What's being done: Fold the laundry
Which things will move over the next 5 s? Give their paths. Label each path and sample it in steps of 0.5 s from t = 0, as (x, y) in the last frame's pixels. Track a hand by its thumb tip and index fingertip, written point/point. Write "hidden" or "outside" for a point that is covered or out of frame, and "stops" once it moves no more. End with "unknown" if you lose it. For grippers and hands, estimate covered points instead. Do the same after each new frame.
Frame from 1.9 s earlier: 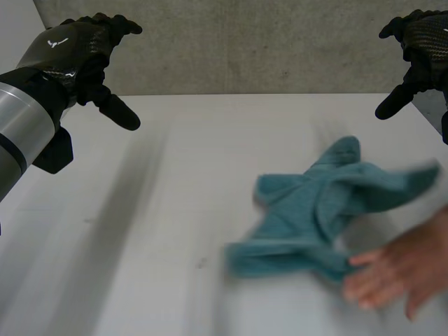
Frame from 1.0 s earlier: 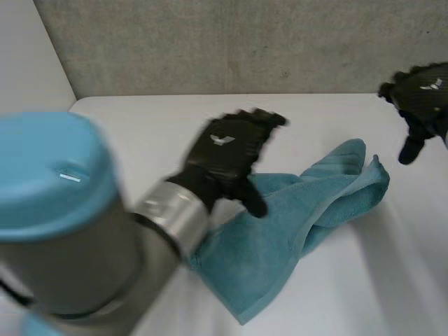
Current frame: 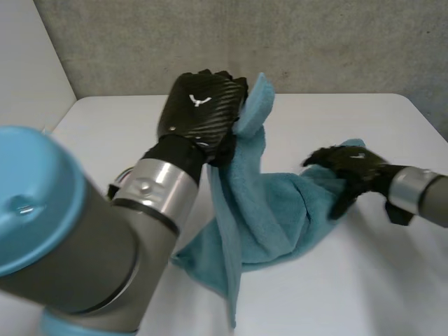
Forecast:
teal towel: (262, 204) (242, 75) (230, 147) (200, 162) (190, 158) (188, 155) (195, 154) (204, 157) (211, 166) (218, 174) (241, 192)
left robot hand: (234, 144)/(244, 94) outside (104, 106)/(106, 85) (86, 97)/(90, 74) (75, 101)/(79, 77) (67, 108)/(72, 84) (86, 89)/(89, 67) (102, 82)/(104, 62) (92, 113)/(93, 94) (82, 144)/(83, 125) (91, 177)/(93, 159)
right robot hand: (333, 216)/(303, 165) outside (300, 234)/(270, 183) (309, 171)/(287, 122) (310, 132)/(291, 93) (308, 104)/(290, 75) (332, 113)/(315, 80) (350, 130)/(334, 92) (370, 156)/(350, 122) (389, 183)/(366, 152) (392, 210)/(368, 184)

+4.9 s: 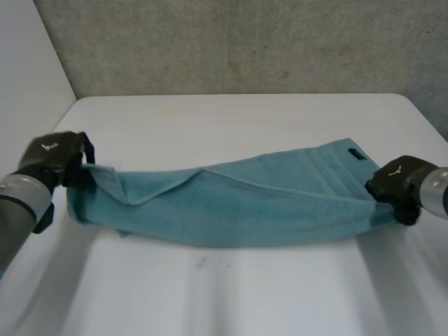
teal towel: (242, 200) (240, 161) (237, 135) (232, 154) (227, 169) (226, 170) (225, 171) (227, 168) (234, 186) (238, 92) (240, 58)
left robot hand: (90, 183)/(92, 165) (94, 152)/(96, 137) (98, 139)/(102, 121) (97, 198)/(112, 157) (97, 244)/(119, 187) (99, 242)/(114, 201) (104, 232)/(114, 202) (103, 216)/(111, 200) (85, 209)/(92, 192) outside outside
right robot hand: (397, 216)/(371, 192) (374, 185)/(354, 155) (355, 164)/(340, 129) (354, 177)/(339, 143) (353, 188)/(339, 154) (353, 188)/(339, 153) (351, 191)/(337, 155) (353, 190)/(339, 155) (381, 219)/(360, 187) outside outside

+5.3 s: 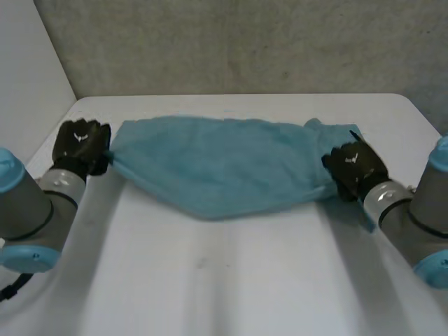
teal towel: (234, 165) (242, 167) (248, 165) (252, 205) (258, 187) (259, 180) (256, 180) (262, 181) (314, 190) (273, 189) (246, 189)
left robot hand: (106, 164)/(109, 148) (94, 173)/(97, 156) (89, 173)/(91, 157) (73, 237)/(76, 223) (111, 166)/(117, 148) (126, 156)/(140, 109) (126, 187)/(135, 122) (129, 201)/(135, 134) (128, 203)/(135, 136) (124, 201)/(130, 134) (153, 199)/(163, 136)
right robot hand: (342, 195)/(326, 165) (361, 207)/(353, 185) (389, 208)/(387, 195) (443, 258)/(438, 219) (409, 169)/(396, 141) (399, 137)/(400, 83) (420, 201)/(409, 157) (410, 213)/(402, 186) outside (287, 171)/(266, 134) (248, 216)/(226, 175)

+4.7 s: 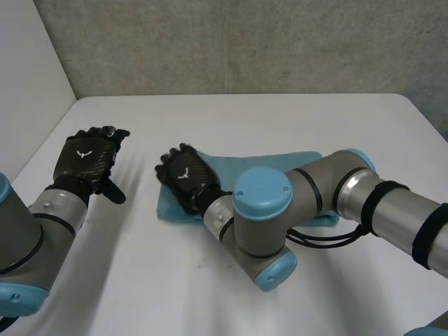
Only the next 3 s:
teal towel: (246, 189) (246, 189) (261, 191) (253, 196) stops
left robot hand: (122, 201)/(129, 134) (181, 197)/(195, 137) (179, 203)/(191, 144) (161, 199)/(172, 134) (206, 167)/(216, 97) (227, 230)/(230, 172) (160, 125)/(167, 38)
right robot hand: (188, 209)/(158, 172) (304, 222)/(289, 177) (347, 208)/(340, 184) (251, 206)/(231, 175) (267, 173)/(253, 111) (281, 213)/(274, 167) (349, 106)/(349, 31)

